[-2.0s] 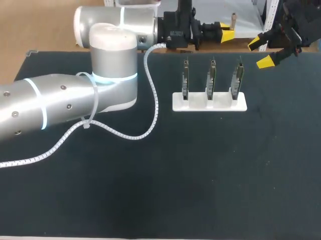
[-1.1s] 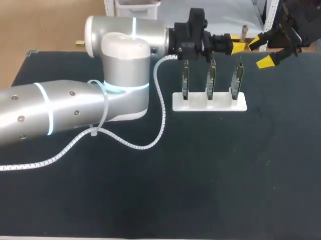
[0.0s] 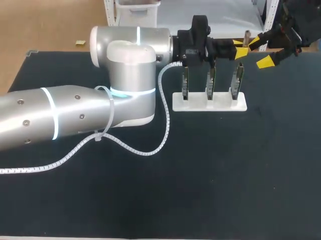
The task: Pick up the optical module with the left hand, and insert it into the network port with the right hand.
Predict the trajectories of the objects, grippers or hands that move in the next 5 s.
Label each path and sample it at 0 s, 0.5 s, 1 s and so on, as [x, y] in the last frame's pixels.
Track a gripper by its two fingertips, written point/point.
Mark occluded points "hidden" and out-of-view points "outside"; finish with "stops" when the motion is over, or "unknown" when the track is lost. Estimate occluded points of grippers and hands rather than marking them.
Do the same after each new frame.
robot's right gripper: [257, 65]/[249, 49] [257, 65]/[249, 49] [257, 65]/[249, 49] [257, 65]/[249, 49] [257, 65]/[249, 49] [262, 55]/[255, 40] [261, 48]/[253, 32] [253, 46]/[245, 29] [251, 45]/[243, 28] [250, 44]/[242, 29] [246, 38]/[245, 35]

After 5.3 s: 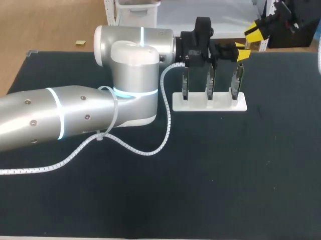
robot's left gripper: [247, 51]/[248, 53] [245, 46]/[251, 59] [239, 49]/[246, 67] [235, 49]/[240, 67] [236, 51]/[241, 70] [233, 54]/[238, 73] [232, 57]/[237, 75] stops

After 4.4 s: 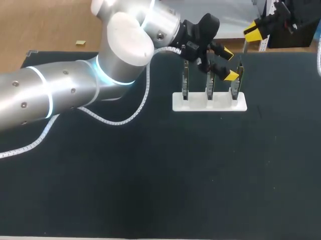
small silver optical module: [247, 43] [247, 45] [247, 46] [247, 48] [246, 50] [245, 51] [245, 52] [246, 54] [244, 55] [242, 55] [241, 55]
robot's right gripper: [245, 38]/[244, 35] [245, 38]/[244, 35] [246, 38]/[245, 35] [246, 42]/[245, 39] [244, 44]/[243, 41] [244, 46]/[243, 43] [245, 47]/[244, 44] [245, 48]/[244, 45] [243, 49]/[242, 46] [241, 50]/[240, 47] [240, 50]/[240, 47]

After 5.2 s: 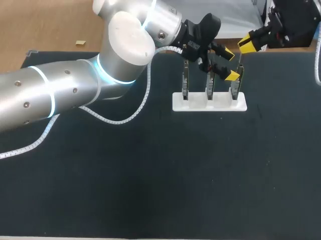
small silver optical module: [241, 55] [241, 58] [243, 56] [242, 57] [242, 57] [241, 57] [241, 57] [242, 57] [241, 58] [240, 59] [240, 62]

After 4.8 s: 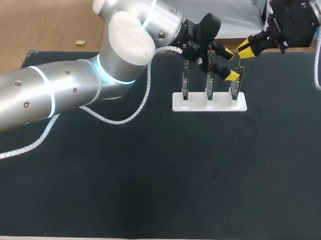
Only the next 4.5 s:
small silver optical module: [240, 61] [240, 62] [240, 64] [239, 65] [239, 67] [239, 67] [239, 67] [239, 68] stops
robot's right gripper: [240, 54]/[239, 51] [240, 56]/[239, 53] [240, 58]/[239, 51] [245, 58]/[240, 41] [245, 56]/[241, 40] [242, 52]/[241, 50] [240, 53]/[240, 53] [240, 56]/[240, 56] [240, 59]/[240, 58] [240, 60]/[240, 60]

